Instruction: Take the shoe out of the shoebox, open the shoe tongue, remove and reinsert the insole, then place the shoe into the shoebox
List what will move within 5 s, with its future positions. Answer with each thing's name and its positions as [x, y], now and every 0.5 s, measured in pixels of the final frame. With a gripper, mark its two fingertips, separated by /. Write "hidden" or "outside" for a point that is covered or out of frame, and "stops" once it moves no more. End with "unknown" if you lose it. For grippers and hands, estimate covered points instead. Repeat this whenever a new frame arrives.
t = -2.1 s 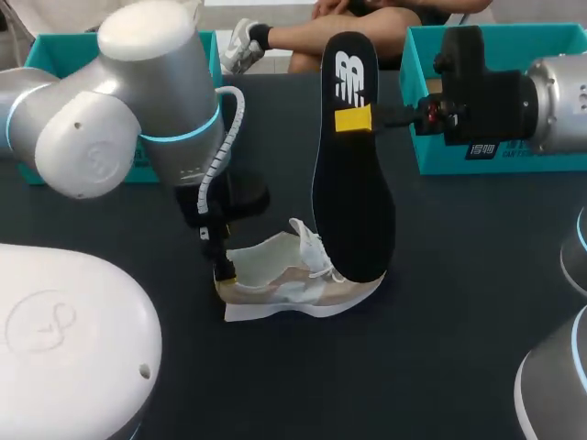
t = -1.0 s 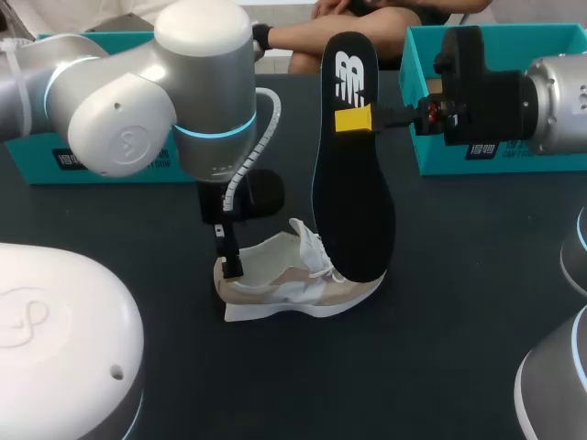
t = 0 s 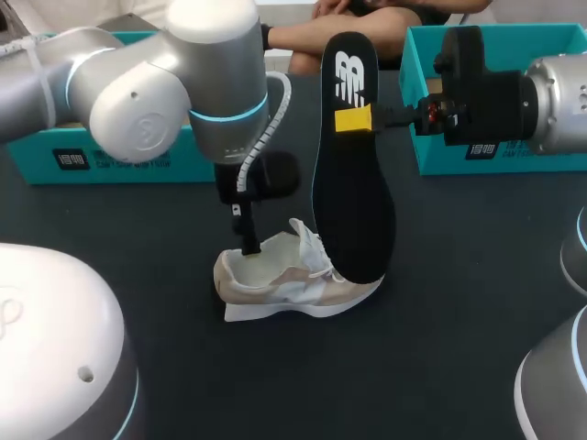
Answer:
beige and white sneaker: [297, 278] [297, 278] [297, 278] [297, 279] [297, 279] [283, 277] [267, 261] [262, 244] [264, 241] [269, 240] [286, 242]
robot's left gripper: [246, 221]/[252, 259] [267, 236]/[271, 259] [277, 245]/[281, 262] [282, 256]/[284, 265] [282, 262]/[283, 263] [273, 260]/[272, 261] [262, 244]/[260, 244] [268, 223]/[265, 223] [272, 222]/[270, 222] [273, 222]/[271, 222] [297, 225]/[295, 225]

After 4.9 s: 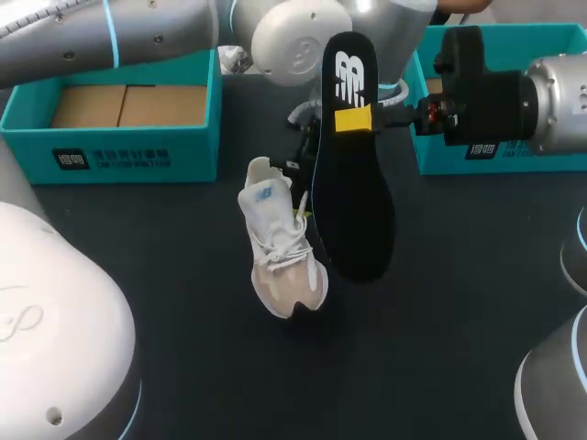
beige and white sneaker: [283, 240] [301, 247] [305, 258] [306, 262] stops
black and blue insole: [352, 163] [352, 163] [352, 163] [352, 163] [352, 163] [352, 163] [352, 163] [352, 163] [352, 163] [355, 157] [361, 149]
robot's left gripper: [293, 223]/[290, 223] [312, 233]/[310, 232] [315, 243]/[312, 243] [320, 253]/[313, 250] [341, 245]/[303, 232] [340, 208]/[296, 199] [325, 179]/[278, 175] [321, 150]/[270, 152] [319, 143]/[268, 149] [317, 143]/[266, 151] [317, 129]/[268, 145]
robot's right gripper: [335, 127]/[335, 127] [335, 127]/[335, 127] [335, 127]/[335, 127] [335, 127]/[335, 127] [335, 127]/[335, 127] [335, 127]/[335, 127] [335, 127]/[335, 127] [335, 127]/[335, 127] [335, 127]/[335, 127] [335, 127]/[335, 127] [348, 110]/[348, 110]

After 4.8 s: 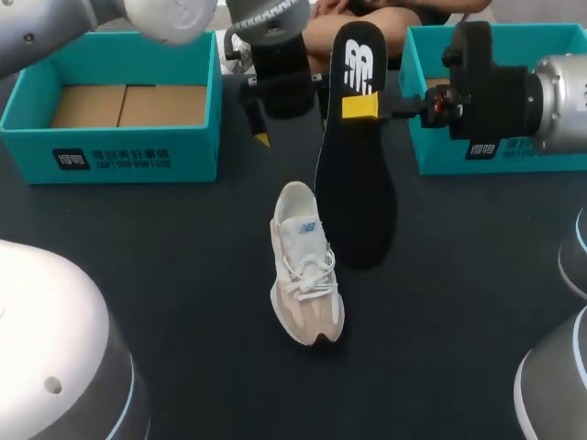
black and blue insole: [357, 152] [368, 145] [367, 148] [368, 150] [360, 144] [336, 140] [313, 140] [301, 137] [293, 136] [272, 137] [266, 139]
robot's left gripper: [321, 133]/[271, 145] [308, 120]/[262, 143] [300, 98]/[264, 131] [289, 89]/[267, 130] [292, 100]/[279, 138] [295, 113]/[290, 151] [299, 119]/[301, 153] [306, 138]/[306, 142] [299, 138]/[299, 140] [274, 137]/[274, 140] [270, 140]/[270, 142]
robot's right gripper: [341, 115]/[341, 115] [354, 100]/[354, 101] [353, 105]/[353, 106] [355, 108]/[355, 109] [356, 101]/[357, 103] [331, 96]/[331, 98] [303, 108]/[303, 110] [297, 107]/[297, 109] [301, 97]/[303, 115] [346, 101]/[350, 141] [366, 102]/[368, 143]

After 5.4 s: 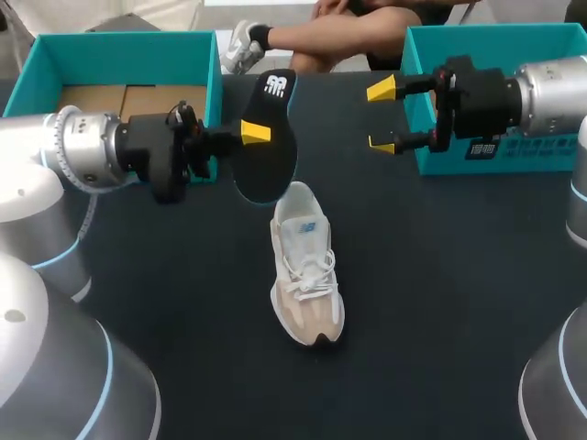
black and blue insole: [265, 139] [265, 142] [266, 145] [263, 142] [262, 142] [260, 151] [255, 163] [258, 173] [260, 182] [268, 177] [276, 171]
robot's left gripper: [270, 140]/[270, 143] [278, 141]/[278, 145] [272, 148]/[272, 152] [267, 149]/[266, 152] [267, 147]/[266, 151] [264, 146]/[264, 149] [259, 158]/[258, 159] [260, 158]/[259, 157] [261, 163]/[260, 161] [263, 160]/[263, 158] [272, 149]/[271, 146]
robot's right gripper: [367, 103]/[369, 144] [367, 103]/[369, 144] [367, 103]/[369, 144] [367, 103]/[369, 144] [367, 103]/[369, 143] [367, 103]/[369, 143] [367, 103]/[369, 143] [367, 103]/[369, 143] [367, 103]/[369, 143] [364, 104]/[369, 140] [353, 113]/[373, 144]

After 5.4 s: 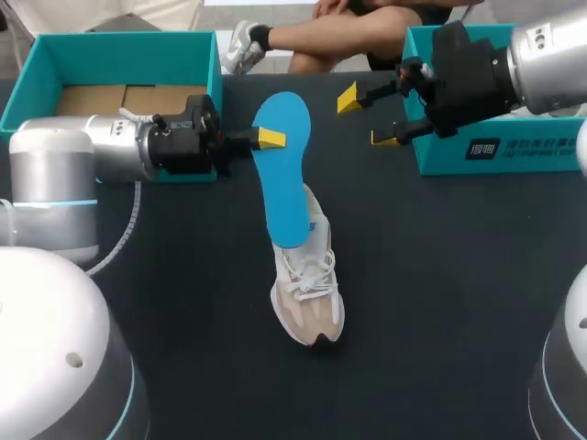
robot's right gripper: [338, 113]/[369, 141] [327, 111]/[370, 137] [312, 112]/[362, 132] [278, 127]/[338, 138] [263, 134]/[326, 134] [250, 132]/[313, 129] [249, 132]/[312, 129] [250, 133]/[312, 129] [250, 132]/[313, 129] [253, 127]/[315, 127] [271, 119]/[332, 126]

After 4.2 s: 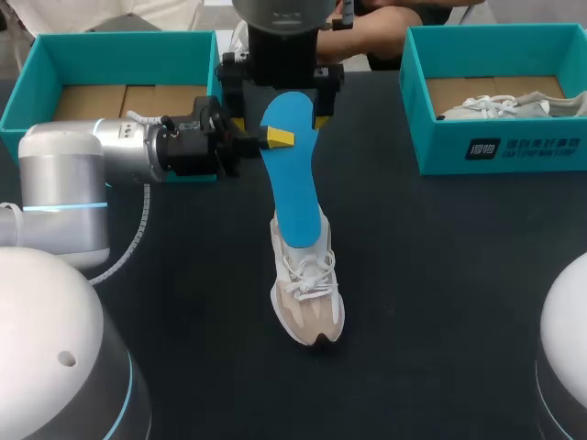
robot's right gripper: [247, 132]/[310, 130] [260, 124]/[322, 127] [280, 118]/[339, 127] [295, 119]/[348, 130] [313, 116]/[355, 135] [326, 115]/[353, 142] [335, 122]/[354, 149] [346, 143]/[356, 172] [344, 140]/[352, 170] [342, 134]/[350, 167] [342, 134]/[350, 167]

